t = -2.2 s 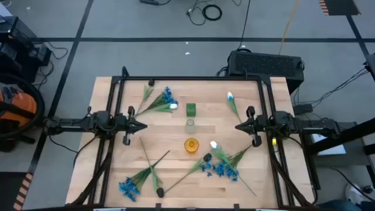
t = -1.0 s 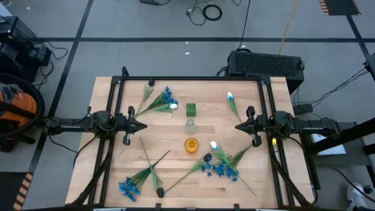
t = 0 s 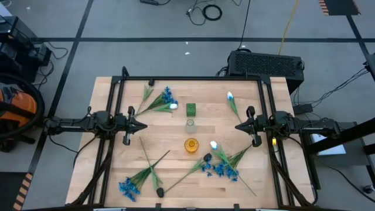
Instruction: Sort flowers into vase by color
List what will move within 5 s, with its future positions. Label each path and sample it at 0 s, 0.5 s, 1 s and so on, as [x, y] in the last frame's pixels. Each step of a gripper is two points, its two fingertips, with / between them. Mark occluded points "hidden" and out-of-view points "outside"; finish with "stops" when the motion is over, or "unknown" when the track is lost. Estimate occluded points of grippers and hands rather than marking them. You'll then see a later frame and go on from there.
robot's left gripper: [147, 127]/[147, 128] [147, 127]/[147, 127] [147, 127]/[147, 128] [147, 127]/[147, 127] [147, 127]/[147, 128] [147, 127]/[147, 128] [147, 127]/[147, 128] [147, 127]/[147, 128] [147, 127]/[147, 128] [147, 126]/[147, 126] [141, 105]/[141, 106]
robot's right gripper: [235, 127]/[235, 127] [235, 127]/[235, 127] [235, 127]/[235, 127] [235, 127]/[235, 127] [235, 127]/[235, 127] [236, 124]/[236, 124] [242, 113]/[242, 113] [249, 90]/[249, 90] [220, 109]/[220, 109] [212, 120]/[212, 120] [214, 117]/[214, 117]

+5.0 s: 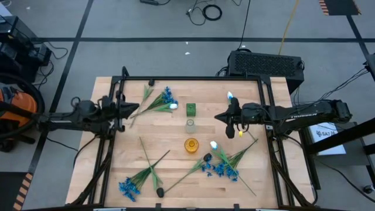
white tulip with bluish tint: [236, 110] [236, 110] [236, 110] [236, 110] [236, 110] [232, 110] [222, 99] [213, 90] [207, 87] [197, 90] [189, 92]
robot's left gripper: [141, 105]/[141, 106] [167, 114]/[167, 115] [167, 117]/[167, 118] [164, 120]/[165, 121] [165, 119]/[165, 120] [165, 119]/[165, 120] [166, 118]/[166, 119] [168, 112]/[168, 113] [169, 102]/[169, 103] [177, 111]/[177, 112] [178, 104]/[178, 113]
robot's right gripper: [214, 117]/[214, 117] [216, 114]/[216, 114] [218, 116]/[218, 116] [236, 119]/[237, 118] [235, 118]/[240, 114] [233, 118]/[235, 117] [224, 107]/[224, 107] [211, 90]/[211, 90] [204, 98]/[204, 98] [192, 101]/[192, 100] [188, 101]/[188, 101]

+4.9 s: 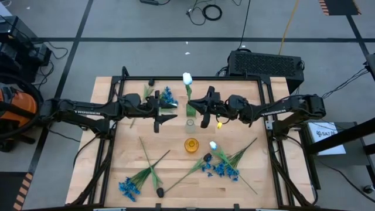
white tulip with bluish tint: [189, 92] [189, 92] [189, 90] [189, 91] [189, 92] [188, 92] [186, 87] [179, 81] [179, 77] [183, 78] [185, 76]
robot's left gripper: [177, 107]/[177, 115] [184, 104]/[185, 113] [184, 102]/[185, 111] [188, 101]/[188, 109] [193, 101]/[193, 110] [192, 102]/[192, 103] [189, 100]/[189, 101] [183, 94]/[183, 94] [184, 92]/[184, 92] [186, 90]/[186, 91] [188, 89]/[188, 90]
robot's right gripper: [188, 101]/[188, 101] [188, 101]/[188, 101] [188, 100]/[188, 99] [188, 100]/[188, 99] [188, 100]/[188, 100] [189, 99]/[189, 99] [191, 102]/[193, 98] [197, 106]/[199, 99] [199, 105]/[202, 98] stops

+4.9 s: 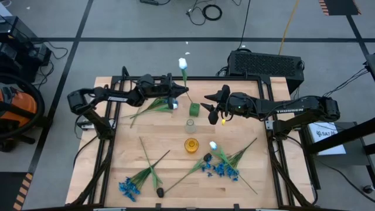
white tulip with bluish tint: [185, 77] [184, 75] [183, 76] [183, 77] [183, 77] [184, 79] [184, 80] [185, 81] [186, 81] [186, 82] [182, 84]
robot's left gripper: [188, 89]/[188, 90] [187, 87]/[187, 88] [187, 88]/[187, 89] [188, 89]/[188, 90] [187, 90]/[187, 90] [188, 90]/[188, 91] [188, 91]/[188, 92] [188, 92]/[188, 93] [188, 91]/[188, 92] [188, 92]/[188, 94] [187, 94]/[187, 98]
robot's right gripper: [201, 103]/[204, 97] [201, 106]/[204, 100] [205, 108]/[209, 102] [206, 110]/[209, 105] [205, 108]/[206, 105] [201, 107]/[202, 106] stops

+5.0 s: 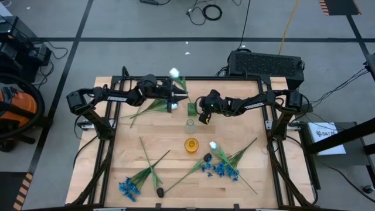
white tulip with bluish tint: [182, 84] [183, 88] [183, 89] [184, 90] [188, 91] [189, 92] [185, 93] [182, 94] [179, 96] stops
green square vase: [192, 109] [193, 109] [197, 109] [199, 110] [201, 111] [202, 111] [201, 111] [200, 111] [197, 110] stops
robot's left gripper: [187, 94]/[187, 98] [183, 94]/[183, 100] [180, 95]/[180, 101] [178, 98]/[178, 104] [171, 99]/[172, 104] [168, 97]/[168, 103] [160, 105]/[161, 110] [158, 104]/[159, 109] [156, 106]/[157, 111] [152, 108]/[153, 113] [150, 106]/[152, 112]
robot's right gripper: [200, 106]/[200, 105] [207, 107]/[208, 106] [211, 107]/[211, 107] [210, 108]/[211, 106] [208, 108]/[209, 106] [209, 109]/[210, 108] [208, 109]/[209, 107] [205, 109]/[206, 107] [202, 108]/[202, 106] stops

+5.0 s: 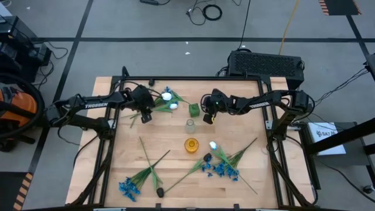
white tulip: [159, 110] [159, 110] [159, 110] [159, 110] [159, 109] [159, 109] [157, 108] [151, 103] [150, 80] [143, 66] [129, 54]
robot's left gripper: [150, 106]/[152, 112] [151, 109]/[153, 114] [151, 108]/[152, 113] [152, 107]/[153, 113] [152, 108]/[153, 112] [152, 111]/[152, 111] [150, 110]/[150, 110] [150, 103]/[150, 103] [147, 85]/[148, 86] [146, 73]/[146, 73] [139, 61]/[140, 61]
robot's right gripper: [201, 107]/[202, 105] [201, 110]/[202, 109] [199, 112]/[200, 110] [199, 112]/[199, 111] [202, 112]/[203, 110] [205, 110]/[205, 109] [205, 109]/[206, 107] [205, 109]/[206, 107] [205, 109]/[206, 107] [205, 103]/[206, 101] [203, 78]/[204, 76]

